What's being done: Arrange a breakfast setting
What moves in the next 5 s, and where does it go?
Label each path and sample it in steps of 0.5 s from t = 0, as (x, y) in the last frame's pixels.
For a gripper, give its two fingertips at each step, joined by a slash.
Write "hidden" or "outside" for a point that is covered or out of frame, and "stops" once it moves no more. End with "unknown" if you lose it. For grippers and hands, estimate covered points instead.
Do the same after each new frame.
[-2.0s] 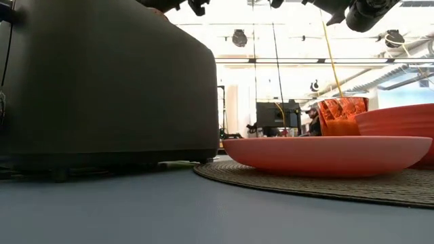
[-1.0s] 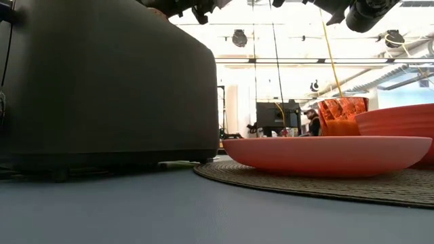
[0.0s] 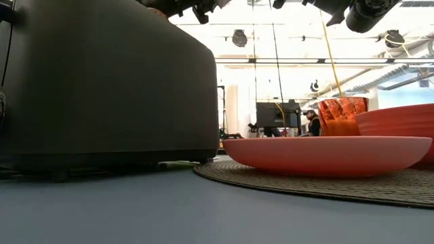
Life cinnamon cereal box: (226, 1) (226, 1) (244, 11) (264, 23) (283, 34) (302, 70) (312, 89) (314, 94) (315, 95) (317, 96) (318, 97)
robot's left gripper: outside outside (239, 2)/outside (241, 27)/(249, 3) stops
robot's right gripper: outside outside outside outside (296, 41)/(304, 42) (311, 70)/(321, 68) (320, 91)/(330, 90) (324, 99)/(332, 98) (324, 99)/(332, 97) (320, 99)/(336, 97) (320, 94)/(337, 93)

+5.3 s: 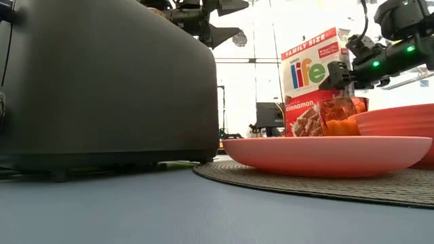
robot's left gripper: (242, 28)/(249, 4) (242, 28)/(249, 4) (242, 28)/(249, 4) (242, 28)/(249, 4) (242, 28)/(249, 4) (242, 28)/(249, 3) (244, 22)/outside (244, 8)/outside (202, 14)/outside (150, 1)/outside (137, 14)/outside
robot's right gripper: (321, 84)/(338, 84) (321, 63)/(339, 66) (323, 51)/(341, 56) (324, 35)/(340, 43) (331, 21)/(348, 29) (329, 8)/(342, 18) outside outside outside outside outside

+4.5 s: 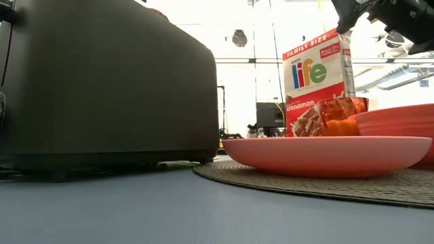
robot's left gripper: (150, 1)/outside (137, 14)/outside (147, 33)/(183, 1) (148, 39)/(182, 8) (151, 37)/(177, 13) (151, 35)/(174, 12) (153, 33)/(172, 14) (156, 30)/(169, 18) (157, 29)/(167, 20) (157, 24)/(167, 15) (156, 16)/(164, 6)

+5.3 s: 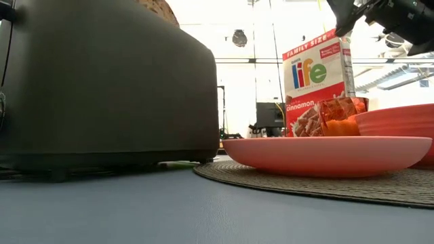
slice of brown toast: (153, 12) hidden hidden hidden hidden hidden hidden (275, 136) hidden hidden hidden
robot's left gripper: (155, 10)/outside outside outside outside outside outside outside outside (237, 14)/(241, 6) (182, 19)/(186, 12) (138, 43)/(146, 35)
robot's right gripper: outside outside/(315, 2) outside/(310, 8) outside/(311, 7) outside/(306, 13) outside/(305, 5) outside/(302, 8) outside/(301, 9) outside/(301, 9) outside/(301, 9) outside/(293, 29)

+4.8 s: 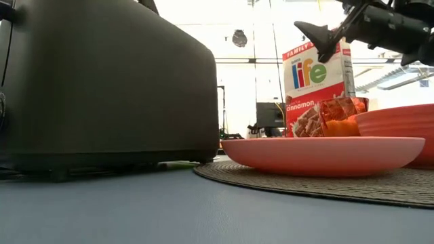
robot's left gripper: (155, 31)/(162, 22) (133, 50)/(140, 42) (122, 84)/(120, 77) (118, 106)/(116, 99) (112, 121)/(98, 118) (117, 123)/(101, 122) (111, 129)/(92, 129) (115, 135)/(97, 139) (114, 136)/(100, 138) (124, 126)/(114, 128) (144, 96)/(139, 98)
robot's right gripper: outside/(295, 22) (300, 5)/(294, 36) stops

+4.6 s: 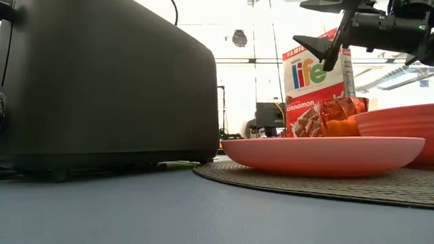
red apple: hidden hidden hidden (199, 19) (218, 1) hidden (279, 0) stops
robot's left gripper: (127, 121)/(118, 124) (150, 88)/(145, 89) (174, 52)/(177, 42) (195, 25)/(201, 4) (219, 2)/outside outside (264, 4)/outside (271, 5)/outside stops
robot's right gripper: (300, 5)/(294, 36) (300, 5)/(294, 36) (299, 6)/(294, 34) outside/(295, 16) outside outside outside outside outside outside outside

